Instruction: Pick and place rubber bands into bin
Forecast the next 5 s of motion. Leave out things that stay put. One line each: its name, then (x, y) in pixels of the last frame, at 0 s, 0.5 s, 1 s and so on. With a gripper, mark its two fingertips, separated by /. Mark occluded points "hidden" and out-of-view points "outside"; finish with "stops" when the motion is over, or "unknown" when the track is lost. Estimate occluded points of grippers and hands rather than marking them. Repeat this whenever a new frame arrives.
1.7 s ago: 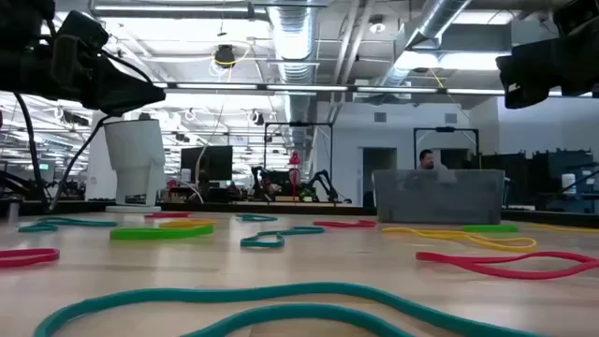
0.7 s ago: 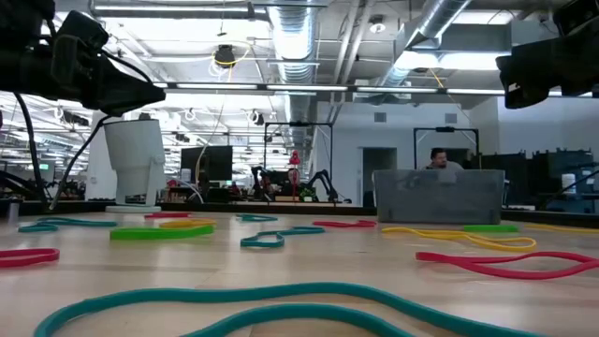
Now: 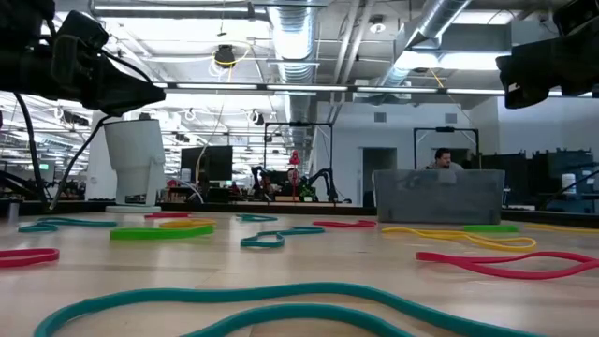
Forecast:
robot's left gripper: (164, 99)/(162, 96) (164, 98)/(162, 96) (164, 99)/(162, 96) (164, 99)/(162, 96) (164, 99)/(162, 96) (164, 98)/(162, 96) (164, 99)/(162, 96) (165, 96)/(163, 93) (167, 82)/(165, 78) (167, 78)/(166, 73) (166, 77)/(167, 73)
robot's right gripper: (511, 58)/(497, 65) (511, 58)/(497, 65) (511, 57)/(497, 65) (511, 57)/(497, 65) (511, 57)/(497, 65) (511, 58)/(497, 65) (511, 57)/(497, 65) (511, 58)/(497, 65) (511, 57)/(497, 65) (511, 56)/(497, 63) (514, 5)/(501, 14)

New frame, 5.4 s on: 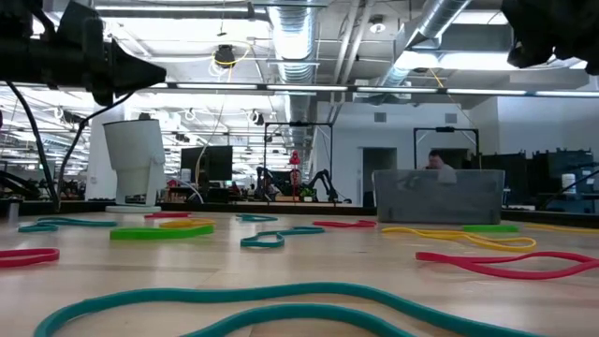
yellow rubber band: (564, 227) (564, 227) (564, 227) (564, 227) (564, 227) (564, 227) (564, 227) (564, 227) (564, 227) (558, 226) (543, 223)
robot's left gripper: (166, 78)/(167, 74) (165, 73)/(166, 69) (162, 61)/(164, 55) (164, 73)/(166, 69) (162, 60)/(163, 54) (161, 59)/(163, 54) (162, 60)/(163, 54) (162, 63)/(164, 58) stops
robot's right gripper: outside/(503, 7) outside/(493, 8) outside/(445, 8) (539, 108)/(538, 111) (595, 169)/(597, 166) (549, 145)/(554, 146) (545, 180)/(551, 176) (545, 214)/(548, 209) (576, 228)/(582, 225) (546, 232)/(553, 229) (542, 232)/(547, 231)

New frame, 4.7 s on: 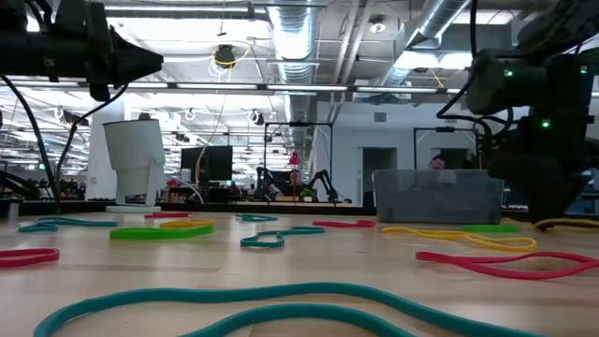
yellow rubber band: (554, 225) (535, 222) (499, 204) (448, 141) (454, 162) (457, 189) (455, 204) (454, 209) (452, 213) stops
robot's right gripper: (544, 234)/(551, 231) (539, 230)/(539, 230) (502, 197)/(502, 197) (428, 116)/(428, 116) (447, 146)/(447, 146) (477, 177)/(477, 176) (484, 183)/(484, 183) (485, 185)/(485, 184) (472, 172)/(474, 166) (425, 139)/(426, 138) (404, 160)/(406, 160)

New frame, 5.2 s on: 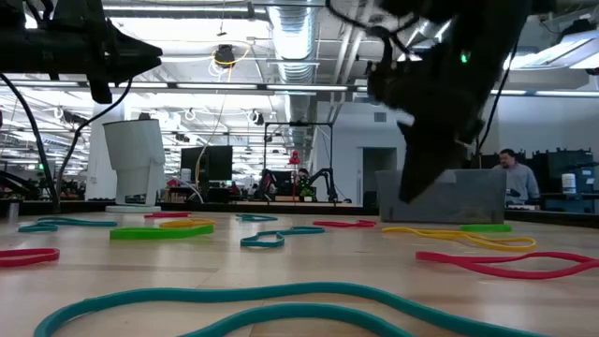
yellow rubber band: (464, 239) (464, 239) (448, 211) (438, 188) (454, 181) (471, 174) (478, 161) (469, 139) (459, 140) (468, 169) (479, 182)
robot's right gripper: (408, 197)/(411, 196) (412, 226)/(414, 224) (412, 235)/(412, 234) (430, 87)/(430, 87) (466, 64)/(466, 64) (474, 115)/(474, 115) (473, 141)/(473, 141) (459, 98)/(459, 98) (460, 96)/(460, 96) (467, 138)/(467, 138) (485, 155)/(485, 155)

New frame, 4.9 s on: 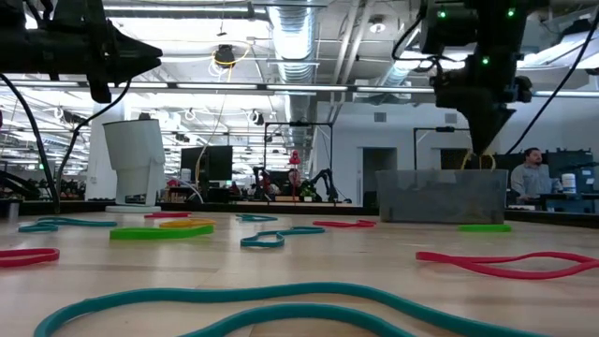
yellow rubber band: (478, 182) (480, 184) (475, 202) (472, 211) stops
robot's left gripper: (162, 61)/(163, 55) (162, 61)/(163, 55) (162, 61)/(163, 55) (162, 61)/(163, 55) (162, 61)/(163, 55) (162, 62)/(164, 56) (163, 65)/(164, 58) (162, 64)/(164, 56) (164, 83)/(166, 76) (164, 105)/(166, 98) (165, 54)/(163, 43)
robot's right gripper: (480, 152)/(480, 152) (479, 155)/(479, 155) (479, 182)/(479, 182) (478, 200)/(479, 199) (462, 190)/(466, 188) (430, 82)/(433, 86) outside outside outside outside outside

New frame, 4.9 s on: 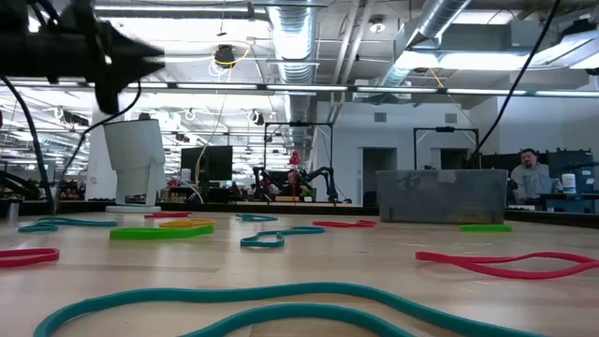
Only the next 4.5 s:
yellow rubber band: hidden hidden hidden hidden hidden hidden (475, 154) (477, 167) (474, 195) (473, 208)
robot's left gripper: (166, 62)/(165, 53) (167, 73)/(164, 62) (167, 71)/(165, 60) (161, 24)/(156, 11) (192, 23)/(192, 19) (217, 17)/(217, 14) (226, 28)/(227, 25) (226, 40)/(227, 37) (224, 46)/(225, 43) (222, 50)/(223, 47)
robot's right gripper: outside outside outside outside outside (491, 66)/(491, 66) (485, 100)/(485, 100) (471, 145)/(471, 145) (469, 172)/(469, 171) (471, 188)/(476, 185)

